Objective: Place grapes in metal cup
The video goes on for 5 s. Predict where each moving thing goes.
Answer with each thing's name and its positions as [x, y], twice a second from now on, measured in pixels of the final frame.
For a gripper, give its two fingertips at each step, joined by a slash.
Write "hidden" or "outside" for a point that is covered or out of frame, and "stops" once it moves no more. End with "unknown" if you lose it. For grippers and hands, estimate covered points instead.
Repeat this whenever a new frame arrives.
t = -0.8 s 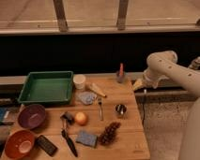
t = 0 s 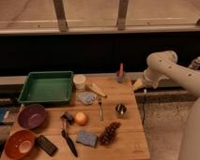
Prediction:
robot's right gripper: [133, 89]/[151, 87] [133, 89]/[151, 87] [133, 89]/[151, 86] [129, 94]/[146, 91] [115, 107]/[133, 103] [113, 109]/[131, 104] [109, 117]/[126, 113] [106, 124]/[123, 120] [102, 130]/[119, 126] [100, 133]/[117, 129] [105, 133]/[111, 131]

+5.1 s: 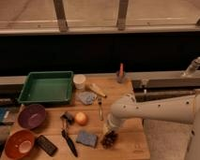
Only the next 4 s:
bunch of dark red grapes: [110, 137] [115, 132] [122, 123] [127, 111] [126, 106] [122, 107] [120, 109] stops
robot's right gripper: [106, 133]/[110, 131] [111, 129]/[112, 128] [120, 117]/[121, 117] [128, 103]/[129, 103] [126, 96]/[127, 96] [117, 100]/[127, 99] [111, 104]/[128, 101] [110, 105]/[127, 101] [113, 102]/[131, 99]

